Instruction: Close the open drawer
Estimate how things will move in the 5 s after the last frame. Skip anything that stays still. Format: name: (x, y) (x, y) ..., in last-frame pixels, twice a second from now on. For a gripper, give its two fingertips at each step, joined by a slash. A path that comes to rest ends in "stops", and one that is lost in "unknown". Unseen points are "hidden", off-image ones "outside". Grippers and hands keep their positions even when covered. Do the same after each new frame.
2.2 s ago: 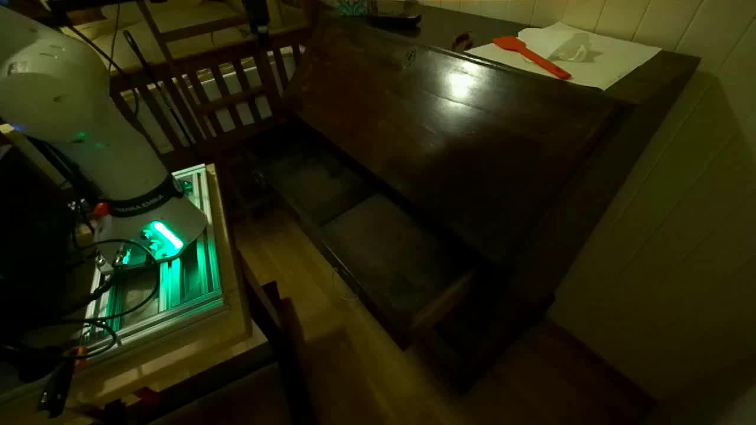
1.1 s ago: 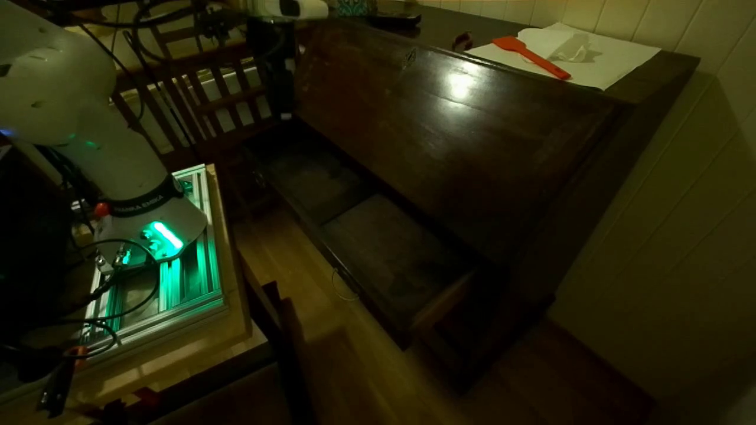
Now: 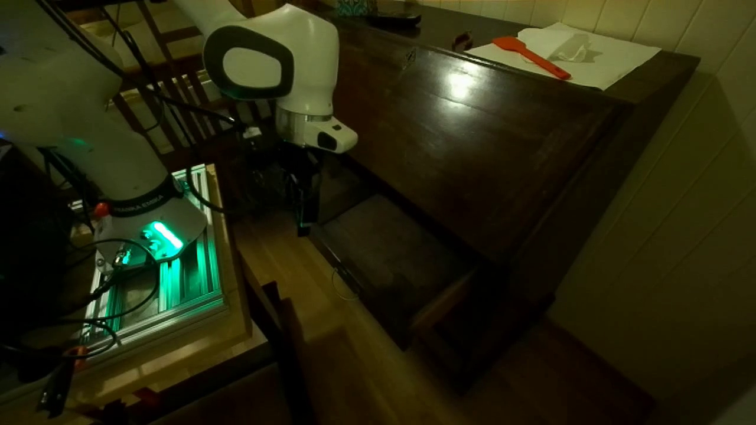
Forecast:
gripper: (304, 235)/(292, 212) (317, 262)/(304, 244) (306, 271)/(301, 263) (311, 263)/(311, 263) (321, 259)/(321, 258) (319, 255)/(319, 255) (321, 252)/(321, 251) (323, 252)/(323, 252) (323, 252)/(323, 252) (305, 239)/(304, 239) (304, 231)/(304, 231)

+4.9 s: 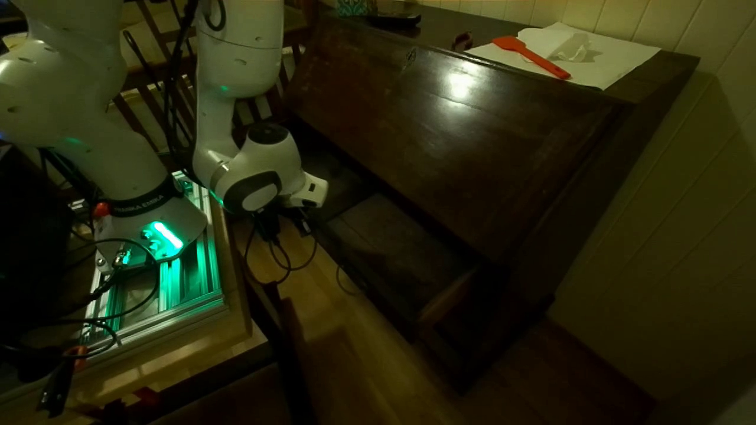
dark wooden drawer: (370, 218) (372, 215) (382, 208) (393, 201) (404, 194) (406, 192) (408, 191) (414, 188) (421, 183) stops
gripper: (304, 234)/(304, 233) (308, 224)/(307, 224) (322, 218)/(322, 218) (333, 209)/(333, 209) (343, 204)/(343, 204) (345, 203)/(344, 203) (345, 203)/(345, 203) (355, 197)/(355, 197) (361, 194)/(361, 194) stops

